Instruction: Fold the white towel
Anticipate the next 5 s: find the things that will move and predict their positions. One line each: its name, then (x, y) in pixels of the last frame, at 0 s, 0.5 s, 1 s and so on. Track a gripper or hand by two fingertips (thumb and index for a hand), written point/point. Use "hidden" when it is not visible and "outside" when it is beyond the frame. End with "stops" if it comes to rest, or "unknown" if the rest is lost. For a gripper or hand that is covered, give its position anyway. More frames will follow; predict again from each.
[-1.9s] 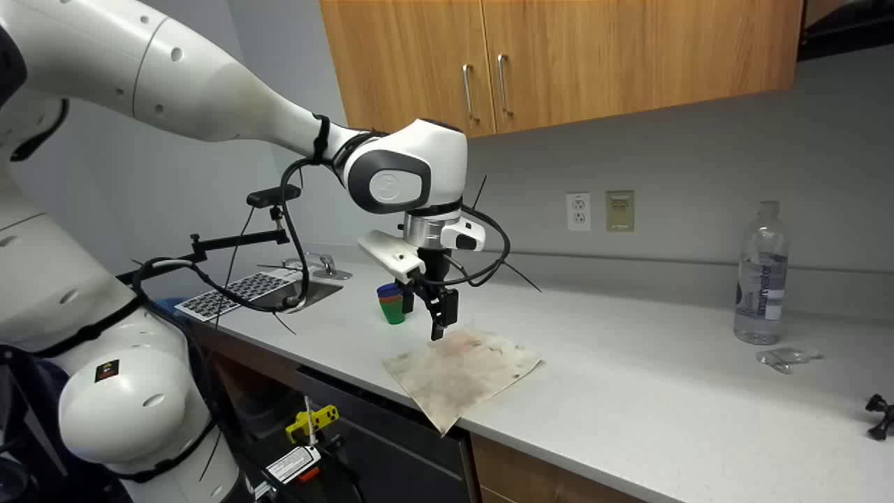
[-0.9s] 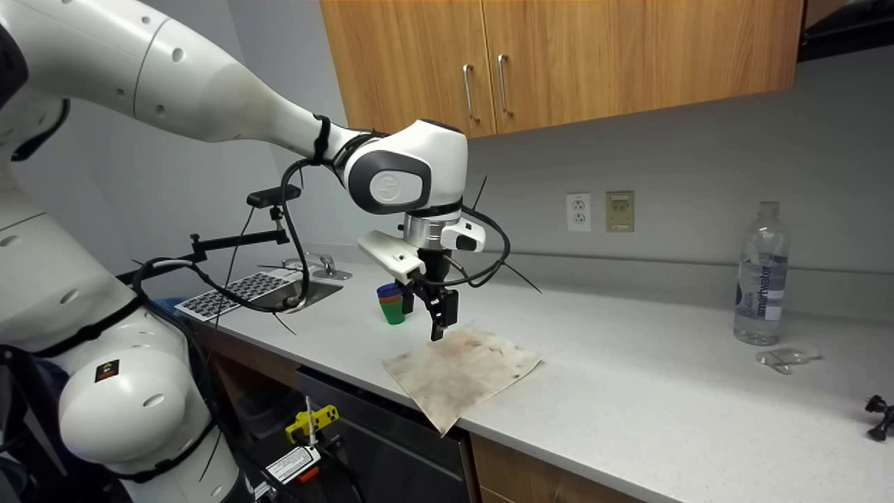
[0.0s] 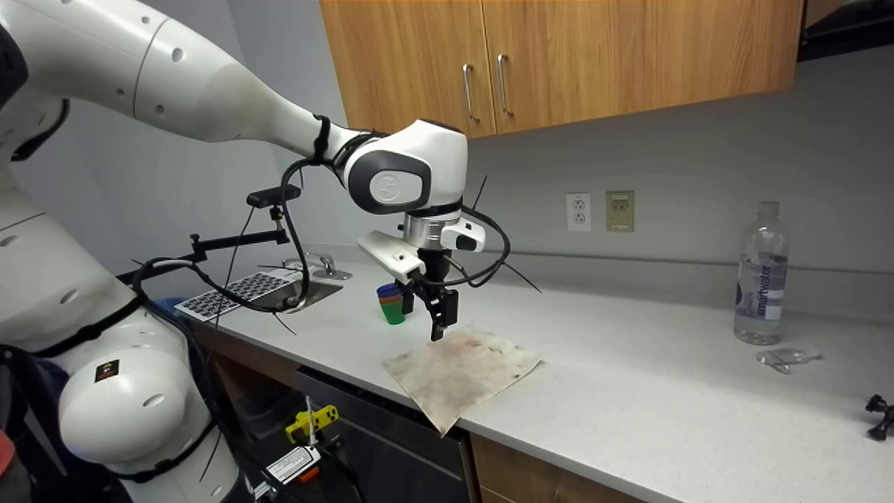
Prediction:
operator's hand: outside outside outside outside (17, 390)/(25, 401) outside outside (18, 391)/(10, 408) (17, 379)/(20, 394) (53, 374)/(42, 395) (65, 366)/(48, 388)
gripper: (437, 339)/(409, 315) (445, 338)/(416, 316) (467, 331)/(435, 316) (472, 334)/(439, 320) (511, 338)/(472, 330) (528, 342)/(488, 336) (529, 343)/(488, 337) (546, 347)/(504, 344) (552, 350)/(512, 346) (554, 356)/(514, 351) (557, 372)/(517, 366)

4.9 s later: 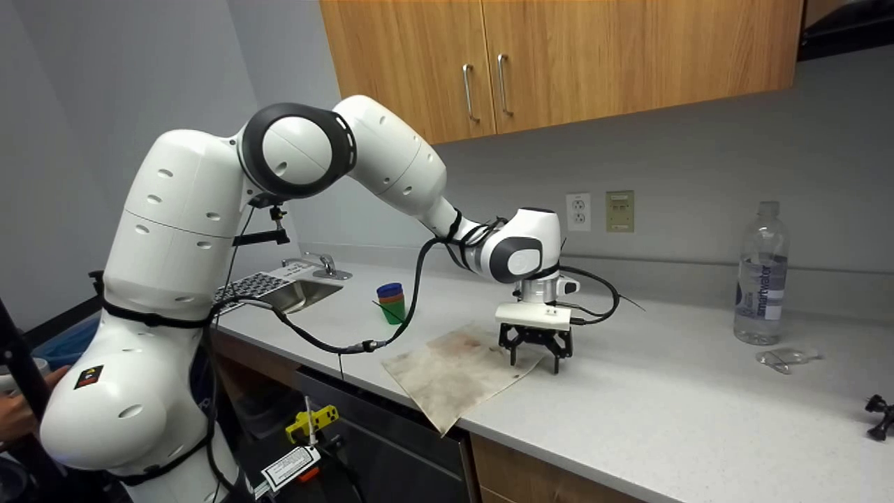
operator's hand: (67, 367)/(49, 390) (60, 360)/(45, 383) (42, 360)/(35, 380) (8, 373)/(17, 387) (6, 369)/(14, 384) outside outside outside outside outside outside
gripper: (555, 371)/(516, 365) (554, 366)/(515, 360) (549, 363)/(514, 358) (538, 364)/(521, 361) (535, 364)/(530, 364) (548, 348)/(544, 349) (511, 350)/(508, 351) (479, 353)/(476, 353) (458, 359)/(454, 358) stops

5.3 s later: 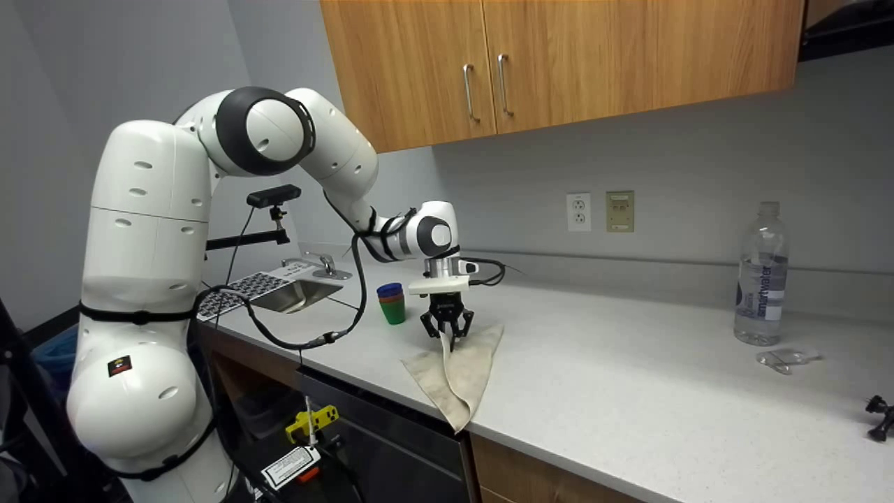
gripper: (453, 351)/(450, 351) (443, 352)/(439, 352) (436, 352)/(432, 352) (441, 352)/(428, 351) (442, 352)/(412, 344) (439, 348)/(407, 337) (444, 349)/(410, 338) (460, 366)/(422, 354) (464, 368)/(425, 356) (463, 377)/(425, 364) (462, 412)/(424, 394)

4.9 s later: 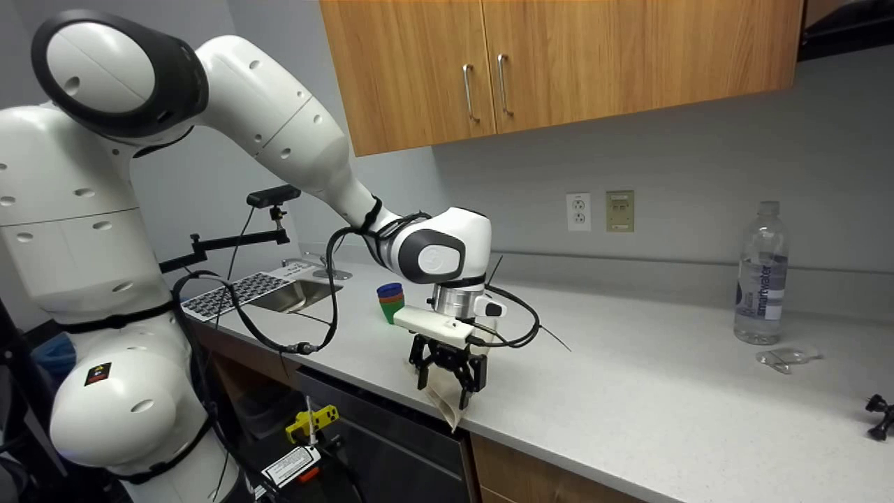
operator's hand: outside outside outside outside outside outside outside outside (31, 277)/(42, 289) (46, 280)/(56, 290) (60, 279)/(69, 290)
gripper: (463, 407)/(424, 390) (473, 430)/(433, 412) (477, 446)/(438, 427) (465, 450)/(445, 441) (471, 443)/(448, 433) (463, 439)/(462, 439) (451, 458)/(451, 458) (431, 432)/(430, 432) (443, 372)/(442, 372) (480, 345)/(480, 345) (484, 345)/(484, 346)

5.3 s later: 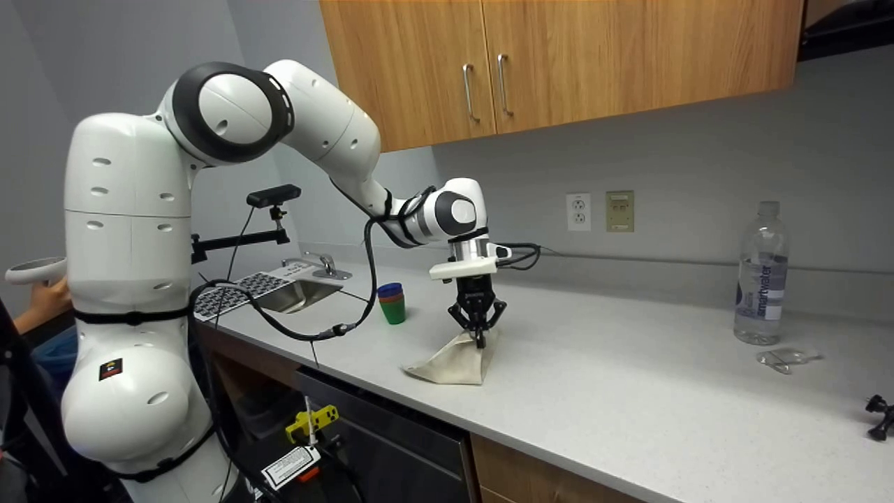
operator's hand: (66, 277)/(74, 289) (70, 260)/(78, 275) (65, 248)/(71, 266) (46, 243)/(45, 265) (27, 238)/(19, 263) (17, 235)/(6, 263) outside outside outside outside outside
gripper: (484, 347)/(483, 347) (480, 350)/(480, 350) (482, 342)/(482, 342) (487, 343)/(483, 343) (496, 339)/(471, 341) (483, 343)/(448, 344) (455, 335)/(418, 336) (448, 311)/(412, 318) (436, 283)/(402, 294) (426, 277)/(391, 288) (426, 277)/(391, 288)

